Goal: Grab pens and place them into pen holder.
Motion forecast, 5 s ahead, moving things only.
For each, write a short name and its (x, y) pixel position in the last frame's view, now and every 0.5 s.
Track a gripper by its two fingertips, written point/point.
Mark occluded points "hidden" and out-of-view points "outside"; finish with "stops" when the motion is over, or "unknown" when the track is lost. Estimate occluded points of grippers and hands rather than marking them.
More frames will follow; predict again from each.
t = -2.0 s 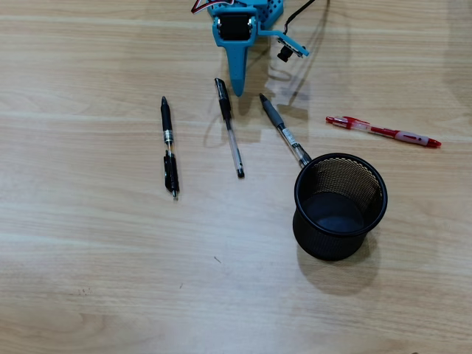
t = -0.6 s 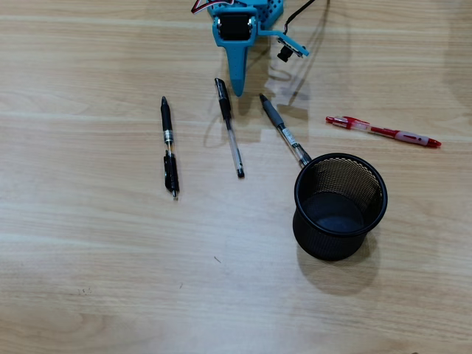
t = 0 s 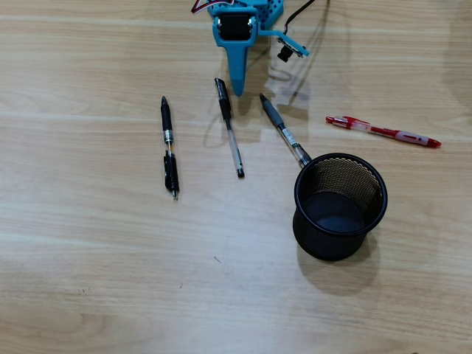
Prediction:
black retractable pen: (170, 148) (170, 148) (170, 148) (170, 148) (170, 148) (170, 148) (168, 139) (166, 125) (163, 111) (199, 65) (296, 112)
blue robot gripper: (238, 96)/(239, 93) (234, 91)/(235, 89) (221, 85)/(225, 83) (197, 102)/(212, 99) (172, 120)/(199, 114) (158, 141)/(190, 135) (155, 141)/(182, 136) (155, 126)/(178, 123) (156, 111)/(173, 110) (191, 69)/(210, 70) (286, 123)/(306, 119)

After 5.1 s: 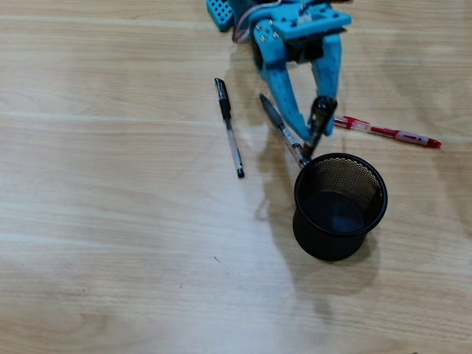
black retractable pen: (318, 127) (324, 157) (331, 188) (337, 218) stops
clear pen with black cap: (229, 128) (229, 128) (229, 128) (229, 128) (229, 128) (229, 128) (229, 128) (229, 128) (232, 127) (242, 125) (244, 106)
blue robot gripper: (308, 139)/(328, 134) (313, 143)/(331, 139) (319, 147)/(334, 145) (325, 150)/(336, 150) (244, 87)/(252, 88) (223, 92)/(233, 91) (223, 125)/(241, 123) (215, 138)/(246, 133) (223, 137)/(245, 133) (238, 135)/(247, 134) (237, 119)/(250, 118)

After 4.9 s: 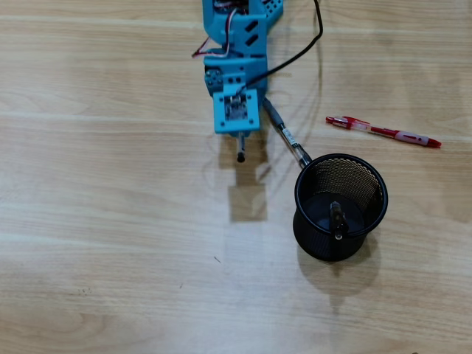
clear pen with black cap: (241, 121) (254, 48) (333, 80) (356, 164) (332, 217) stops
clear pen with gray grip: (285, 133) (285, 133) (285, 133) (285, 133) (285, 133) (285, 133) (285, 133) (285, 133) (290, 126) (296, 118) (296, 115)
blue robot gripper: (235, 136)/(247, 135) (246, 50)/(263, 49) (326, 80)/(347, 74) (353, 169)/(371, 159) (344, 171)/(369, 162) (301, 81)/(312, 80) (286, 95)/(294, 92) (265, 123)/(291, 114) (273, 128)/(296, 119) (288, 127)/(304, 120) (292, 128)/(307, 121)

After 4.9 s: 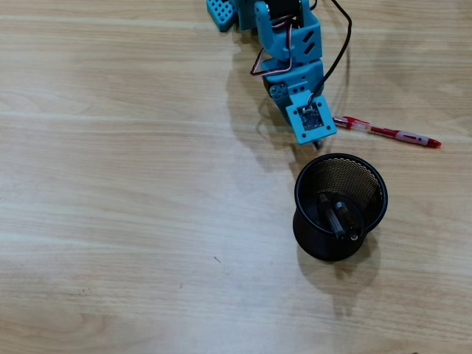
clear pen with gray grip: (298, 114) (287, 121) (279, 125) (277, 125) (277, 125) (277, 125) (281, 123) (285, 121) (284, 94) (333, 58) (384, 124)
blue robot gripper: (294, 127)/(307, 121) (285, 133)/(307, 123) (266, 123)/(296, 113) (228, 99)/(271, 93) (243, 112)/(290, 100) (246, 122)/(290, 110) (258, 119)/(288, 111) (273, 115)/(288, 110) (273, 98)/(289, 94) (319, 73)/(339, 67) (362, 131)/(378, 122)

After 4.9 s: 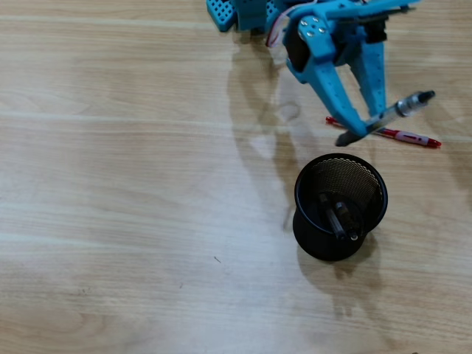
clear pen with gray grip: (385, 119) (378, 145) (371, 171) (366, 192) stops
red pen: (383, 132) (383, 132) (383, 132) (383, 132) (383, 132) (383, 132) (383, 132) (390, 125) (399, 116) (377, 67) (336, 28)
blue robot gripper: (363, 135)/(379, 125) (361, 117)/(374, 110) (359, 98)/(369, 95) (358, 73)/(364, 72) (378, 96)/(381, 87) (393, 120)/(395, 103) (389, 146)/(394, 122) (395, 140)/(399, 121) (404, 125)/(406, 116) (373, 75)/(385, 66) (327, 36)/(345, 22)

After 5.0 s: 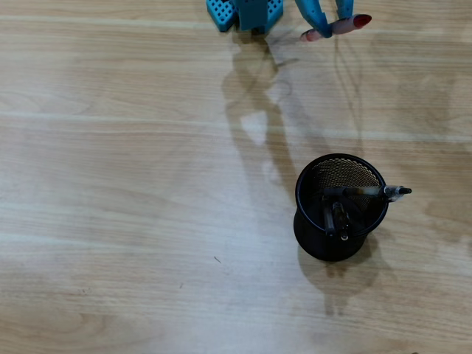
red pen: (336, 28) (351, 76) (366, 125) (359, 157) (348, 185) (347, 188) (350, 182) stops
blue robot gripper: (327, 36)/(345, 22) (342, 85)/(361, 74) (357, 135)/(377, 125) (341, 165)/(372, 155) (318, 192)/(362, 180) (299, 148)/(323, 144) (265, 56)/(271, 55) (249, 29)/(252, 26) (251, 61)/(252, 58) (250, 87)/(250, 84) (247, 88)/(248, 85)

